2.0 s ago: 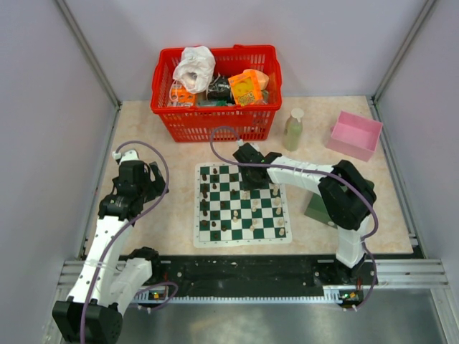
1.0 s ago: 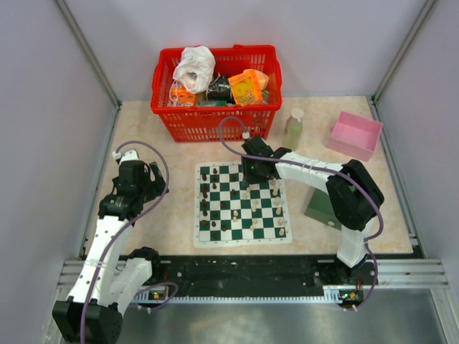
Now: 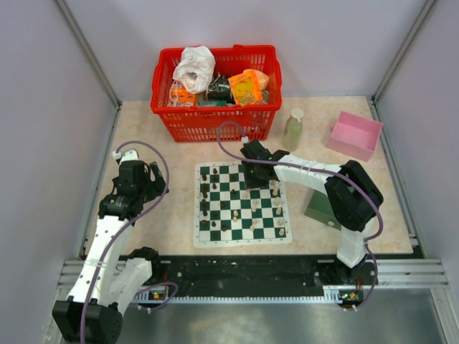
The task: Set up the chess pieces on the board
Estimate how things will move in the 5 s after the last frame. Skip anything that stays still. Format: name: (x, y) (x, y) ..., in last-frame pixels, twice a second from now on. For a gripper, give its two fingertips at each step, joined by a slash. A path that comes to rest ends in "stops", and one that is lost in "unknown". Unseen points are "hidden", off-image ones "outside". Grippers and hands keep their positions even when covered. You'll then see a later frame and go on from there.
white chess pawn: (248, 189) (248, 189) (248, 189) (248, 187) (252, 179) (258, 172) (260, 168) (260, 168) (260, 168) hidden hidden
robot's right gripper: (246, 187)/(251, 187) (247, 188)/(250, 187) (248, 188)/(249, 187) (249, 184)/(250, 184) (256, 171)/(258, 171) (261, 163)/(262, 163) (261, 165)/(262, 165) (261, 165)/(263, 165) (259, 163)/(264, 163) (247, 163)/(255, 162) (242, 190)/(250, 189)

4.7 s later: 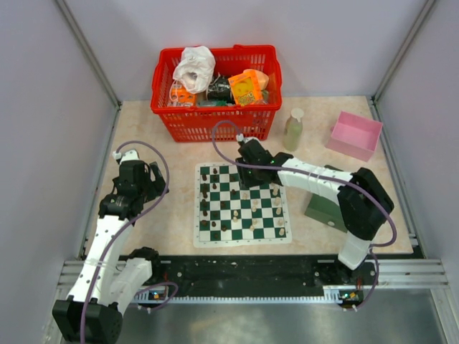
white chess pawn: (245, 196) (245, 196) (245, 196) hidden hidden hidden hidden (263, 176) hidden hidden hidden
robot's right gripper: (241, 183)/(249, 181) (242, 194)/(249, 192) (244, 195)/(246, 194) (257, 175)/(260, 175) (262, 172)/(264, 171) (263, 174)/(265, 174) (260, 174)/(266, 174) (254, 167)/(264, 166) (249, 199)/(257, 197) (251, 201)/(257, 200) (255, 201)/(258, 201)

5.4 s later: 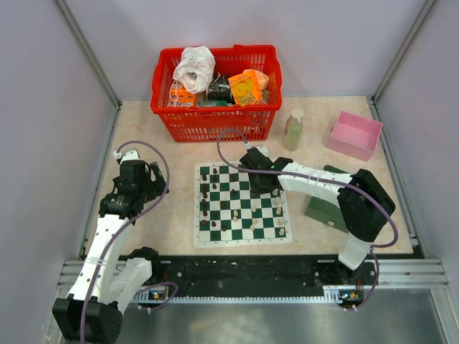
robot's right gripper: (256, 191)/(258, 190) (262, 179)/(264, 178) (262, 182)/(265, 182) (264, 184)/(266, 184) (264, 184)/(267, 184) (258, 178)/(266, 177) (247, 203)/(256, 201) (250, 208)/(257, 206) (253, 207)/(256, 206) (260, 197)/(262, 197) (264, 190)/(266, 190)

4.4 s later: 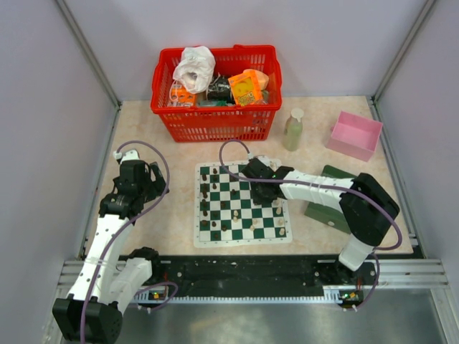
robot's right gripper: (258, 201)/(260, 200) (264, 191)/(266, 190) (264, 189)/(267, 189) (265, 191)/(267, 190) (259, 187)/(268, 186) (237, 200)/(246, 197) (233, 210)/(240, 208) (234, 211)/(238, 210) (236, 204)/(238, 204) (261, 196)/(263, 196) (264, 198)/(266, 197)

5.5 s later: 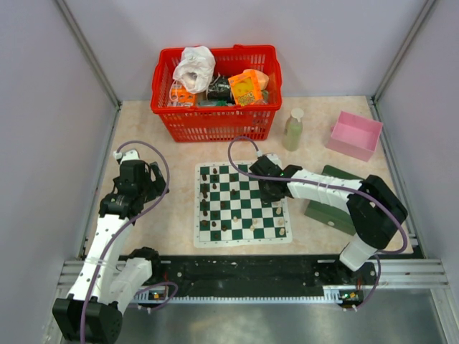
robot's right gripper: (266, 199)/(268, 198) (266, 200)/(268, 200) (264, 200)/(270, 199) (249, 205)/(256, 204) (249, 216)/(256, 215) (251, 219)/(258, 218) (254, 220)/(257, 220) (259, 212)/(261, 212) (263, 212)/(266, 212) stops

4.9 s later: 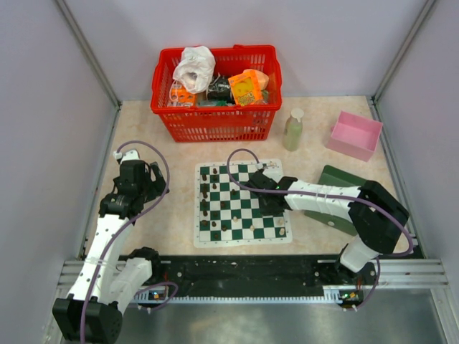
white chess pawn: (252, 228) (252, 228) (252, 228) (252, 228) (252, 228) hidden hidden hidden hidden (268, 222) (268, 222)
robot's right gripper: (266, 211)/(269, 211) (261, 211)/(268, 210) (249, 215)/(258, 213) (247, 225)/(254, 222) (250, 227)/(253, 225) (257, 220)/(260, 219) (267, 222)/(270, 221) (267, 220)/(270, 220) (266, 220)/(271, 220) (263, 217)/(270, 216) (256, 206)/(266, 203)

